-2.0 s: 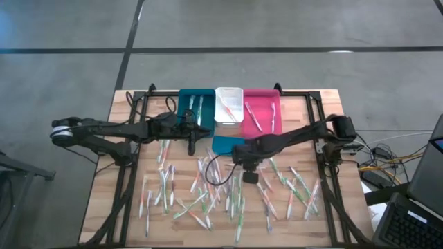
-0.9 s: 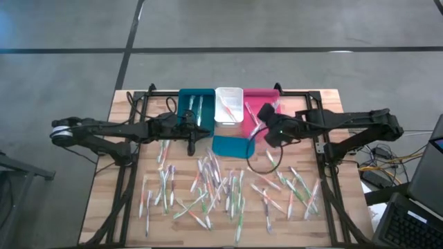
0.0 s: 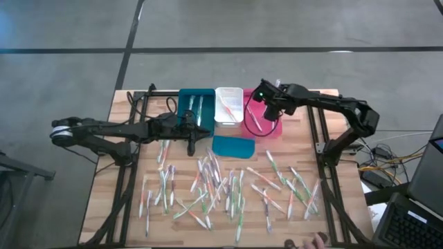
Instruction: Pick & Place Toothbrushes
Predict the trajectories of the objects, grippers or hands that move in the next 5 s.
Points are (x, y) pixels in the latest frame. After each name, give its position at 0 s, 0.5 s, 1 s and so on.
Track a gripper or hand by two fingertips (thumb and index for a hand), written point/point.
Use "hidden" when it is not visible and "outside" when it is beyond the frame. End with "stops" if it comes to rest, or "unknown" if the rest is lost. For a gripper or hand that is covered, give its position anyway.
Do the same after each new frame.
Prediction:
pink wrapped toothbrush: (271, 98) (269, 100) (267, 106) (266, 111) (265, 117) stops
hand on the right: (293, 248)/(305, 241) (279, 248)/(284, 239) (277, 248)/(283, 240) (275, 248)/(282, 241) (273, 248)/(281, 242) outside outside outside outside outside outside
robot's right gripper: (270, 102)/(270, 102) (267, 103)/(267, 103) (266, 110)/(265, 110) (264, 118)/(264, 118) (265, 117)/(261, 117) (251, 123)/(250, 120) (236, 115)/(236, 114) (234, 116)/(234, 114) (229, 133)/(229, 128) (231, 141)/(232, 134) (244, 148)/(244, 144)

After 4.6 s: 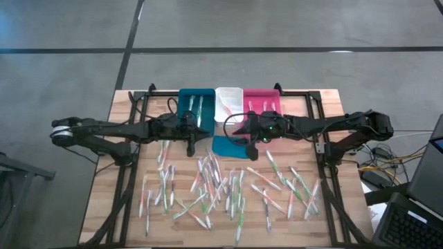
orange wrapped toothbrush: (264, 178) (264, 178) (264, 178) (264, 178) (264, 178) (264, 178) (264, 178) (264, 178) (264, 177) (256, 161) (244, 136)
robot's right gripper: (232, 142)/(233, 135) (247, 147)/(247, 144) (263, 145)/(263, 144) (268, 162)/(268, 162) (266, 170)/(266, 170) (266, 181)/(267, 181) (263, 183)/(266, 178) (265, 182)/(268, 177) (267, 180)/(267, 179) (263, 172)/(263, 172) (251, 139)/(252, 139)

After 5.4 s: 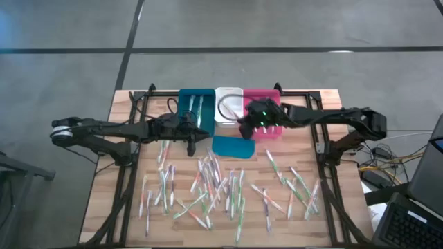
orange wrapped toothbrush: (235, 116) (229, 106) stops
robot's left gripper: (209, 134)/(209, 136) (209, 134)/(209, 136) (209, 134)/(209, 136) (209, 134)/(209, 136) (209, 134)/(209, 136) (209, 134)/(209, 136) (208, 134)/(209, 136) (200, 151)/(200, 153) (186, 159)/(188, 161) (180, 179)/(181, 179) (176, 189)/(177, 189)
robot's right gripper: (238, 120)/(238, 120) (228, 108)/(228, 108) (230, 107)/(231, 107) (231, 110)/(232, 109) (230, 111)/(233, 109) (228, 106)/(233, 103) (236, 93)/(237, 91) (242, 101)/(242, 101) (244, 88)/(244, 88) (252, 74)/(252, 74) (253, 70)/(253, 70)

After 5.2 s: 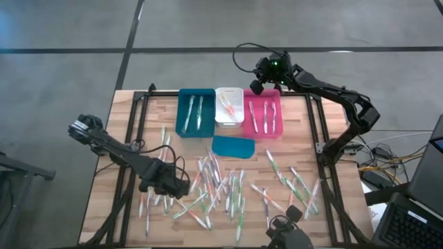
green wrapped toothbrush: (164, 193) (164, 193) (164, 193) (165, 193) (165, 192) (165, 192) (167, 187) (176, 174) (186, 144) (189, 118) (195, 109)
robot's left gripper: (169, 194)/(172, 194) (160, 192)/(167, 192) (162, 191)/(168, 191) (162, 190)/(168, 190) (162, 189)/(167, 189) (165, 190)/(166, 190) (164, 187)/(166, 187) (177, 164)/(178, 164) (186, 140)/(187, 140) (189, 113)/(190, 113) (194, 100)/(195, 101)

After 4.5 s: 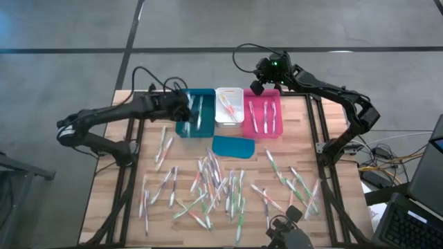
green wrapped toothbrush: (189, 118) (195, 109) (197, 107) (195, 111) stops
robot's left gripper: (189, 113)/(190, 113) (194, 100)/(195, 101) (196, 103)/(197, 104) (196, 108)/(197, 108) (195, 109)/(198, 109) (190, 108)/(196, 110) (197, 108)/(203, 112) (195, 139)/(201, 144) (186, 168)/(193, 172) (170, 182)/(177, 185) (162, 183)/(167, 186)

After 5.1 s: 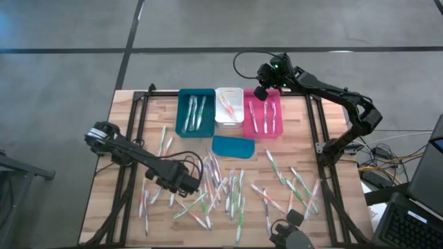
purple wrapped toothbrush: (174, 186) (174, 186) (175, 188) (177, 186) (183, 168) (194, 137) (204, 124) (220, 109) (222, 107) (227, 102) (231, 98)
robot's left gripper: (166, 185)/(171, 188) (174, 187)/(179, 189) (172, 189)/(177, 191) (175, 189)/(175, 189) (186, 163)/(186, 163) (195, 137)/(195, 137) (208, 122)/(209, 123) (221, 107)/(222, 108) (224, 108)/(224, 109) (224, 108)/(224, 109) (213, 103)/(217, 110)
robot's right gripper: (256, 79)/(256, 78) (256, 79)/(256, 79) (256, 79)/(256, 79) (256, 79)/(256, 79) (244, 86)/(244, 86) (236, 103)/(236, 103) (232, 118)/(232, 118) (229, 118)/(226, 111) (223, 112)/(221, 104) (221, 109)/(221, 108) (228, 107)/(227, 106)

